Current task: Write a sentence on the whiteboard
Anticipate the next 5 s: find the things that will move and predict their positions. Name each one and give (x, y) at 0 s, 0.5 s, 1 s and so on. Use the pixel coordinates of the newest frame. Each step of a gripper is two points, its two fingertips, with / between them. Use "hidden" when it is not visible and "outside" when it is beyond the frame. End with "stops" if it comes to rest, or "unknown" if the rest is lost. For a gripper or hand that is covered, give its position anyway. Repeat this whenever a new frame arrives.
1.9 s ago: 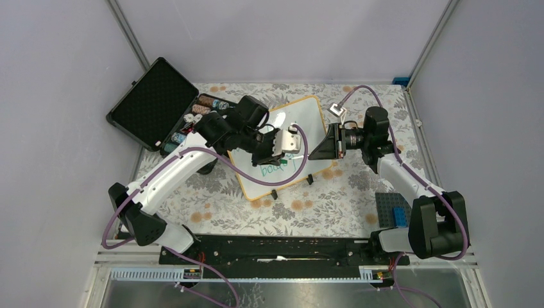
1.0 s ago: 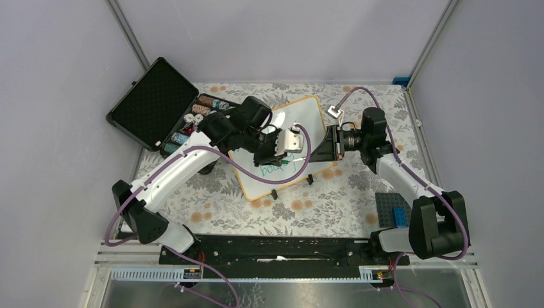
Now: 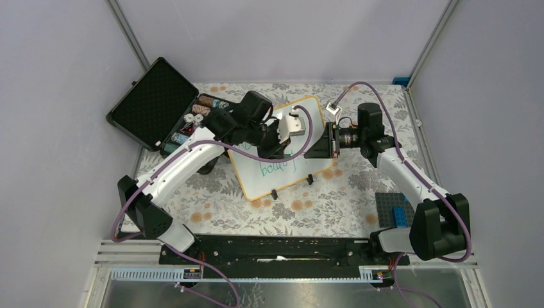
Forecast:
green-capped marker: (302, 155) (300, 151) (295, 154) (292, 154) (300, 128) (301, 131) (299, 135) (298, 139) (298, 140) (297, 145) (297, 148)
robot's left gripper: (284, 155)/(284, 157) (287, 152)/(288, 154) (285, 157)/(285, 160) (291, 137)/(293, 152) (271, 115)/(275, 122) (266, 118)/(270, 131) (277, 126)/(280, 141) (281, 136)/(283, 145) (282, 138)/(283, 146) (283, 147)/(283, 150) (281, 152)/(281, 154)
robot's right gripper: (304, 155)/(304, 155) (302, 152)/(302, 152) (297, 156)/(297, 156) (293, 154)/(293, 154) (301, 128)/(300, 128) (302, 132)/(302, 132) (299, 138)/(299, 138) (298, 141)/(298, 141) (297, 142)/(297, 142) (295, 146)/(295, 146) (293, 150)/(293, 150)

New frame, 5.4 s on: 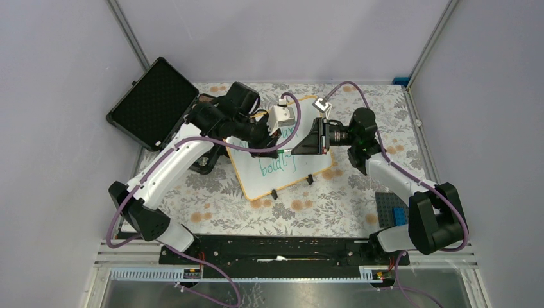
green-capped marker: (297, 151) (303, 148) (304, 150) (304, 150) (306, 148) (306, 150) (306, 157) (308, 159) hidden (359, 122) (375, 138)
robot's left gripper: (279, 154)/(280, 156) (284, 149)/(285, 151) (283, 158)/(284, 159) (283, 156)/(283, 158) (286, 158)/(287, 159) (289, 159)/(290, 160) (293, 166)/(294, 166) (295, 166)/(295, 167) (273, 139)/(283, 144) (256, 109)/(271, 116) (237, 103)/(255, 107)
robot's right gripper: (290, 152)/(290, 152) (299, 144)/(298, 143) (342, 110)/(341, 105) (346, 98)/(352, 97) (335, 138)/(344, 116) (313, 162)/(310, 144) (307, 158)/(304, 146) (307, 158)/(305, 154) (318, 150)/(318, 149) (361, 123)/(361, 123) (372, 141)/(373, 141)

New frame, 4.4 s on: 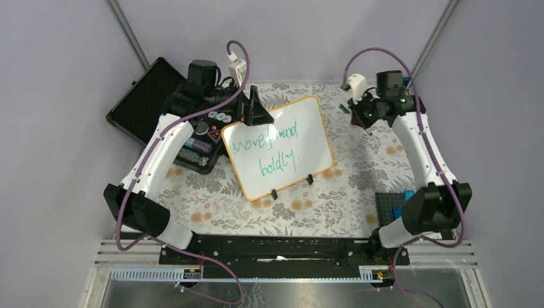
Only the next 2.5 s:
green-capped marker: (356, 119) (375, 137) (374, 146) (374, 151) (373, 153) (370, 152)
robot's left gripper: (260, 111)/(273, 119) (238, 103)/(256, 107) (235, 106)/(253, 110) (234, 105)/(252, 109) (228, 107)/(246, 109) (183, 94)/(203, 92)
robot's right gripper: (353, 121)/(353, 121) (373, 138)/(373, 138) (373, 148)/(374, 148) (371, 152)/(375, 152) (365, 150)/(380, 149) (364, 106)/(384, 104)

